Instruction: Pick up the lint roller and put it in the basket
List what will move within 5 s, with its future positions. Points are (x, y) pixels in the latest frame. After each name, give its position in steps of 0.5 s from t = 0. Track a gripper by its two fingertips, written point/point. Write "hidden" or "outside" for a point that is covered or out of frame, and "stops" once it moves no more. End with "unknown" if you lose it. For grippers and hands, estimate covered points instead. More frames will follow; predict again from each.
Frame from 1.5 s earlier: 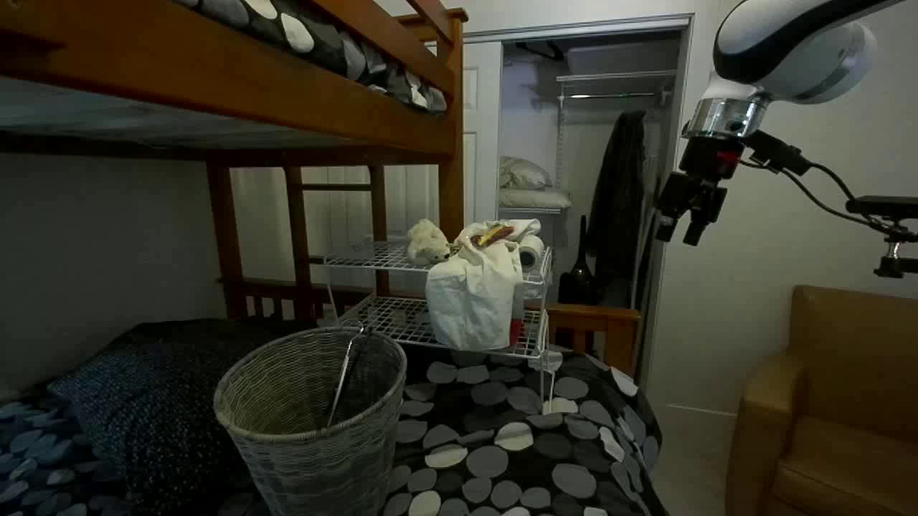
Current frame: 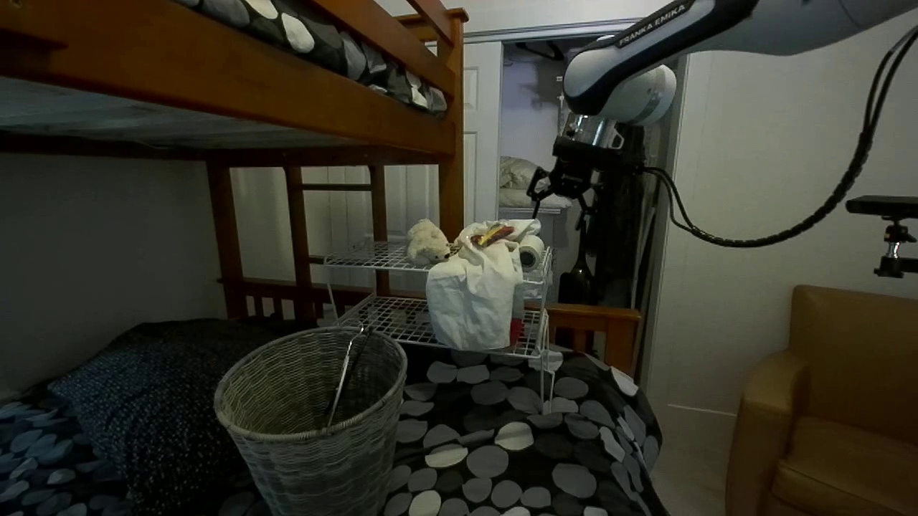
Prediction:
white lint roller: (532, 251) (532, 251) (532, 251) (532, 251) (532, 251) (532, 251) (533, 251) (542, 229) (568, 202) (564, 201) (546, 215)
gripper: (576, 229)/(536, 220) (578, 228)/(540, 219) (574, 228)/(538, 220) (566, 239)/(533, 232) (551, 246)/(534, 242) (548, 246)/(525, 241) (543, 250)/(531, 248) (542, 235)/(532, 233) (573, 193)/(562, 191) (554, 203)/(544, 200) (549, 204)/(539, 200)

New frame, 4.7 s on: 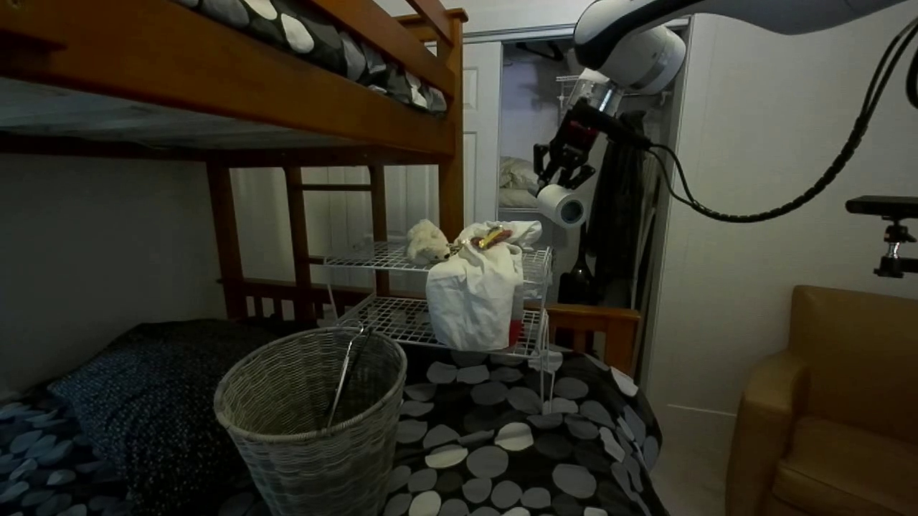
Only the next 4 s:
white lint roller: (558, 204) (541, 221) (488, 281) (411, 343) (392, 312) (370, 286) (351, 281) (355, 362) (333, 447)
gripper: (551, 205)/(541, 201) (536, 212)/(525, 208) (477, 266)/(467, 262) (397, 313)/(384, 312) (382, 280)/(369, 278) (361, 235)/(346, 231) (353, 254)/(339, 254) (369, 271)/(338, 273) (403, 240)/(364, 238)

